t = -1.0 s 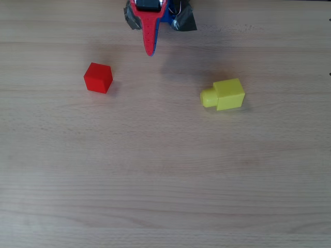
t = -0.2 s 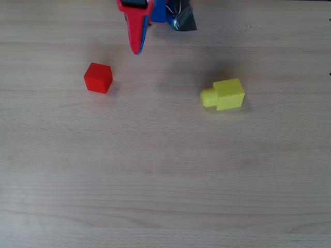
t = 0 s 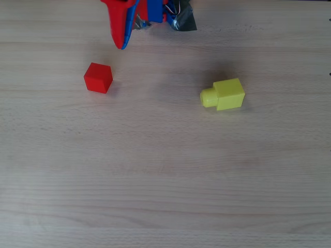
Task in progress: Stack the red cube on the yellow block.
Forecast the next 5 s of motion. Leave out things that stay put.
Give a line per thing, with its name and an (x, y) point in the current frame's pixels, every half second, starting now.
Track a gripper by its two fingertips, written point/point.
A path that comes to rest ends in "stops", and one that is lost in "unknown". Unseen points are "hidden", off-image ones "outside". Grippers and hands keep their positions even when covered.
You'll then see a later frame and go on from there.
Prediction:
red cube: (98, 78) (98, 78) (98, 78) (106, 76) (144, 67) (196, 63) (224, 69) (231, 80) stops
red and blue gripper: (119, 48)/(123, 49) (99, 64)/(109, 53) (91, 80)/(107, 60) (97, 84)/(111, 63) (139, 78)/(144, 60) (196, 75)/(190, 59) (229, 81)/(214, 65) (238, 94)/(217, 74) (197, 69)/(186, 62) (158, 51)/(157, 51) (158, 53)/(157, 53)

